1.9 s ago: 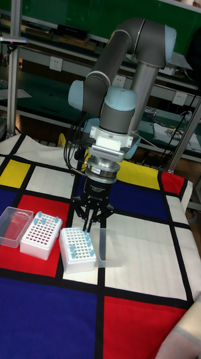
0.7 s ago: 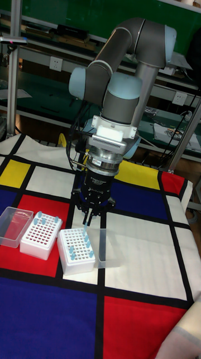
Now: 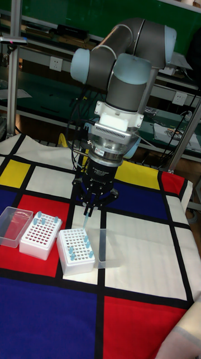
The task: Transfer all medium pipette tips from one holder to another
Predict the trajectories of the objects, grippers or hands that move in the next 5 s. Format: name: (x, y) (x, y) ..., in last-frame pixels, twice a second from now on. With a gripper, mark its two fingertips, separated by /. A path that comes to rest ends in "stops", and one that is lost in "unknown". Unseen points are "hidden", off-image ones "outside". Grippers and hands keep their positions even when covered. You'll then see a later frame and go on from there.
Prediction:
blue pipette tip: (85, 221) (78, 217) (68, 214) (57, 213) (55, 215) (54, 216) (55, 218) (56, 219) (55, 221) (55, 220) (55, 218)
black two-finger gripper: (85, 215)/(90, 217) (77, 211)/(82, 213) (67, 208)/(72, 210) (55, 207)/(60, 209) (54, 209)/(59, 211) (53, 211)/(58, 213) (54, 212)/(59, 214) (55, 213)/(59, 215) (54, 215)/(59, 217) (54, 214)/(59, 216) (54, 213)/(59, 215)

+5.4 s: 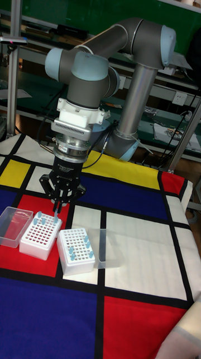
blue pipette tip: (56, 216) (56, 220) (56, 223) (55, 225) (55, 226) (55, 228) (54, 230) (54, 230) (54, 230) hidden hidden
black two-finger gripper: (54, 211)/(59, 213) (54, 214)/(59, 216) (54, 217)/(59, 219) (54, 217)/(59, 219) (53, 216)/(60, 218) (54, 218)/(58, 219) (56, 222)/(58, 222) (61, 232)/(63, 232) (63, 238)/(65, 239) (61, 243)/(64, 244) (59, 248)/(62, 248)

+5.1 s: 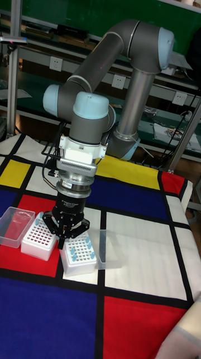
blue pipette tip: (87, 244) (88, 243) (89, 243) (92, 243) (97, 243) (99, 243) (101, 244) stops
white pipette tip holder with clear lid: (78, 252) (79, 252) (80, 251) (82, 250) (86, 250) (89, 250) (91, 250) stops
black two-finger gripper: (59, 249)/(62, 249) (61, 247)/(63, 248) (62, 245)/(65, 246) (65, 243)/(67, 244) (70, 240)/(73, 240) (73, 240)/(75, 240) (75, 240)/(78, 240) (78, 236)/(81, 237) (81, 232)/(84, 233) (85, 232)/(90, 234) (91, 233)/(100, 236)

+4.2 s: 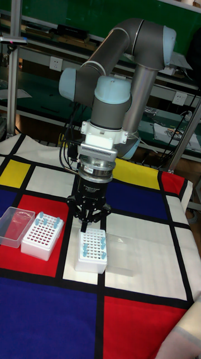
blue pipette tip: (101, 244) (101, 244) (101, 244) (101, 244) (101, 244) (101, 244) (101, 244) (101, 244) (100, 244) (100, 244) (99, 241)
black two-finger gripper: (82, 232)/(84, 232) (88, 233)/(94, 235) (93, 235)/(101, 237) (96, 237)/(105, 240) (99, 239)/(108, 242) (99, 238)/(110, 242) (98, 239)/(109, 242) (98, 240)/(107, 242) (98, 241)/(105, 243) (98, 241)/(103, 242) (97, 238)/(102, 240)

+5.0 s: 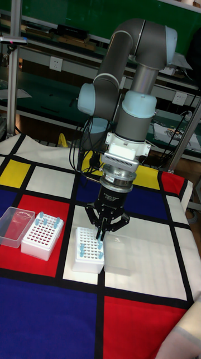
blue pipette tip: (99, 241) (98, 236) (97, 231) (89, 227) (81, 223) (73, 220) (65, 222) (59, 224) (56, 226) (55, 227) (54, 228)
black two-finger gripper: (97, 238)/(102, 240) (96, 233)/(101, 235) (95, 227)/(100, 229) (87, 223)/(92, 226) (79, 219)/(84, 222) (71, 217)/(76, 219) (64, 218)/(69, 220) (57, 220)/(63, 222) (54, 223)/(59, 225) (52, 225)/(58, 226) (51, 226)/(57, 227)

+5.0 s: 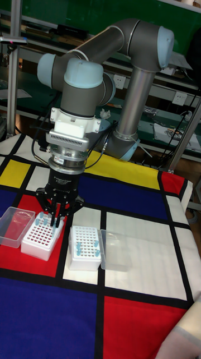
blue pipette tip: (54, 230) (54, 230) (54, 230) (55, 230) (56, 230) (57, 231) (58, 231) stops
blue pipette tip: (54, 228) (54, 227) (54, 225) (55, 225) (56, 226) (56, 227) (57, 230) (56, 234) stops
white pipette tip holder with clear lid: (42, 237) (42, 237) (42, 237) (43, 237) (44, 238) (44, 238) (45, 238) stops
black two-finger gripper: (51, 226)/(57, 227) (52, 224)/(57, 226) (52, 222)/(57, 224) (53, 222)/(58, 223) (53, 222)/(58, 224) (54, 223)/(59, 225) (54, 223)/(60, 225) (54, 222)/(61, 223) (56, 222)/(64, 223) (60, 224)/(68, 225) (69, 230)/(77, 231)

